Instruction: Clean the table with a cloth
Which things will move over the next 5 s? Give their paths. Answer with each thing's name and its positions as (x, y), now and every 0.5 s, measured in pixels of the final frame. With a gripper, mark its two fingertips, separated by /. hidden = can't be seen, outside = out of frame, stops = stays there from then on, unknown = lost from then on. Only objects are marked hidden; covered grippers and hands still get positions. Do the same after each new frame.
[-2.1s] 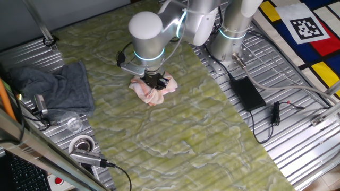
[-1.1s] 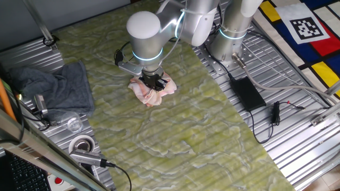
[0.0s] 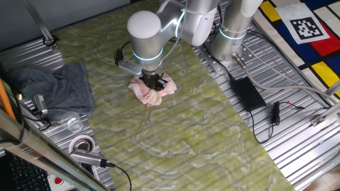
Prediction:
pink striped cloth: (152, 89) (152, 89) (152, 89) (152, 88) (152, 88) (152, 88) (151, 89) (151, 89) (148, 89) (141, 89) (134, 89)
gripper: (156, 92)/(154, 91) (156, 92)/(154, 91) (156, 92)/(154, 91) (156, 92)/(154, 91) (156, 92)/(154, 91) (156, 92)/(154, 91) (155, 93)/(153, 92) (153, 95)/(151, 94) (150, 95)/(148, 94) (142, 94)/(141, 93) (134, 95)/(132, 94)

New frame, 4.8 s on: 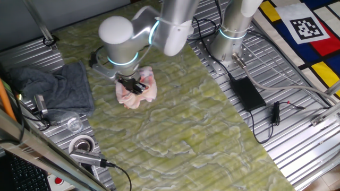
pink striped cloth: (137, 89) (129, 90) (121, 94) (116, 100) (113, 106) (114, 110) (117, 115) (123, 119) (128, 122) (133, 118) (136, 114)
gripper: (135, 95)/(133, 94) (127, 98)/(125, 97) (119, 102)/(117, 102) (114, 109)/(113, 108) (113, 115)/(111, 114) (115, 121)/(113, 120) (118, 126)/(116, 124) (123, 131)/(122, 130) (130, 129)/(128, 128) (137, 125)/(135, 123) (139, 121)/(137, 120)

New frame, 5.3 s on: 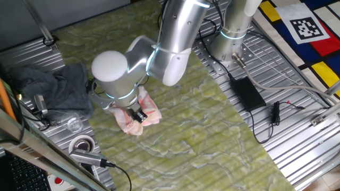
pink striped cloth: (137, 112) (140, 106) (143, 100) (144, 97) (144, 97) (144, 97) (144, 97) (147, 98) (152, 98) (158, 99) (162, 103)
gripper: (139, 119)/(138, 118) (143, 113)/(141, 111) (147, 106)/(145, 104) (148, 103)/(146, 102) (147, 104)/(146, 102) (147, 104)/(146, 103) (148, 104)/(146, 102) (151, 104)/(149, 103) (156, 105)/(155, 104) (162, 107)/(161, 105) (164, 112)/(163, 110)

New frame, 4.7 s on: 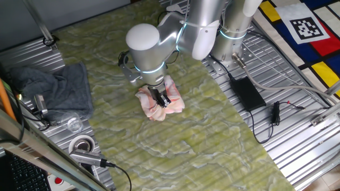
pink striped cloth: (160, 100) (163, 105) (159, 108) (153, 113) (147, 119) (143, 124) (140, 131) (140, 131) (143, 125) (152, 115) (160, 111)
gripper: (163, 107)/(162, 106) (163, 113)/(162, 112) (158, 116)/(157, 115) (152, 121)/(151, 120) (146, 127)/(145, 126) (141, 132)/(140, 130) (138, 139)/(137, 137) (139, 139)/(137, 137) (141, 131)/(140, 130) (152, 116)/(151, 114) (157, 114)/(156, 112)

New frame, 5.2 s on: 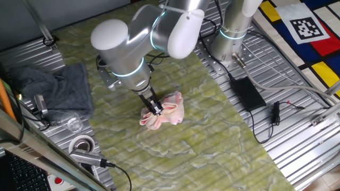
pink striped cloth: (163, 111) (164, 111) (162, 109) (161, 110) (161, 110) (158, 109) (156, 109) (158, 111) (169, 121) (180, 130) (187, 137)
gripper: (159, 114)/(158, 112) (160, 114)/(159, 112) (159, 112)/(157, 111) (159, 112)/(157, 110) (159, 112)/(157, 110) (155, 111)/(154, 110) (153, 111)/(152, 109) (153, 110)/(152, 109) (169, 121)/(167, 120) (182, 132)/(181, 130) (183, 137)/(182, 135)

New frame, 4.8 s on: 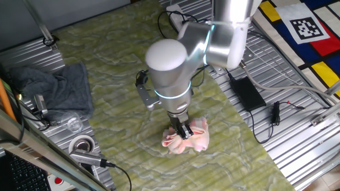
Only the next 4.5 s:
pink striped cloth: (186, 136) (187, 138) (192, 150) stops
gripper: (184, 137)/(182, 135) (184, 137)/(180, 132) (185, 132)/(176, 122) (183, 117)/(178, 113) (181, 114)/(181, 114) stops

